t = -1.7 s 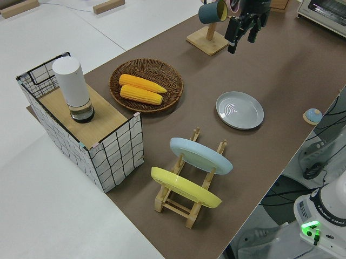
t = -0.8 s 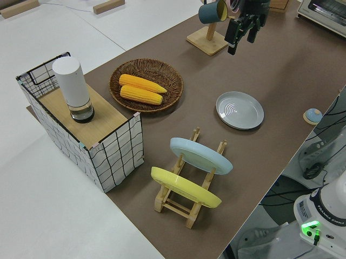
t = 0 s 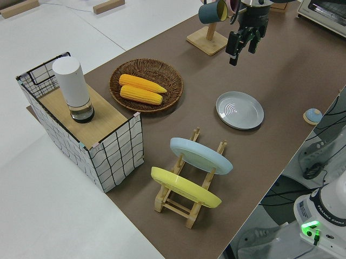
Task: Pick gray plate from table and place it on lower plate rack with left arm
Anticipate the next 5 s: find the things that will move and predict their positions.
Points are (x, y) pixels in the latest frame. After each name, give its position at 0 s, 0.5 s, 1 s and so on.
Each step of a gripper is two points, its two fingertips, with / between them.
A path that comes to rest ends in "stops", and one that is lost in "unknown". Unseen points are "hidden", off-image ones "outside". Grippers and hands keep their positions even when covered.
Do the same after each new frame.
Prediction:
gray plate: (240, 110) (240, 110) (240, 110) (240, 110) (240, 110) (240, 110) (240, 110) (240, 110) (241, 110) (241, 109) (246, 101)
black robot gripper: (233, 65)/(251, 52) (230, 82)/(248, 70) (229, 96)/(246, 84) (228, 109)/(244, 96) (227, 119)/(242, 106) (226, 122)/(240, 110) (225, 126)/(239, 113) (225, 128)/(237, 116) (226, 126)/(234, 119) (228, 124)/(232, 121) (233, 114)/(235, 112)

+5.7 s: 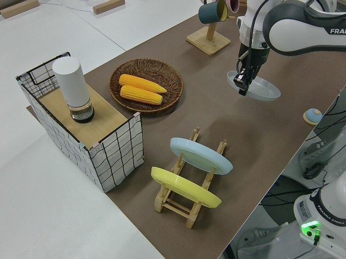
gray plate: (254, 86) (250, 92) (246, 98) (241, 104) (235, 111) (230, 117) (226, 124) (222, 130) (222, 131) (216, 132) (213, 132)
black robot gripper: (242, 94)/(244, 92) (242, 93)/(244, 91) (241, 92)/(243, 90) (239, 95)/(241, 93) (235, 100)/(238, 99) (233, 106)/(235, 105) (231, 113)/(232, 111) (228, 119)/(230, 117) (228, 121)/(230, 118) (226, 124)/(230, 118) (230, 110)/(235, 102)

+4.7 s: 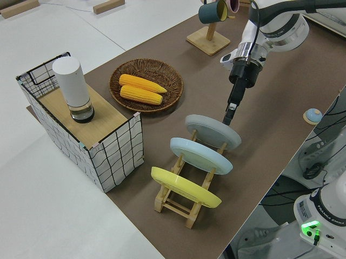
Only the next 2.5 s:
black robot gripper: (225, 125)/(230, 118) (235, 97)/(240, 89) (245, 70)/(251, 60) (253, 46)/(260, 35) (251, 34)/(264, 24) (249, 24)/(267, 16)

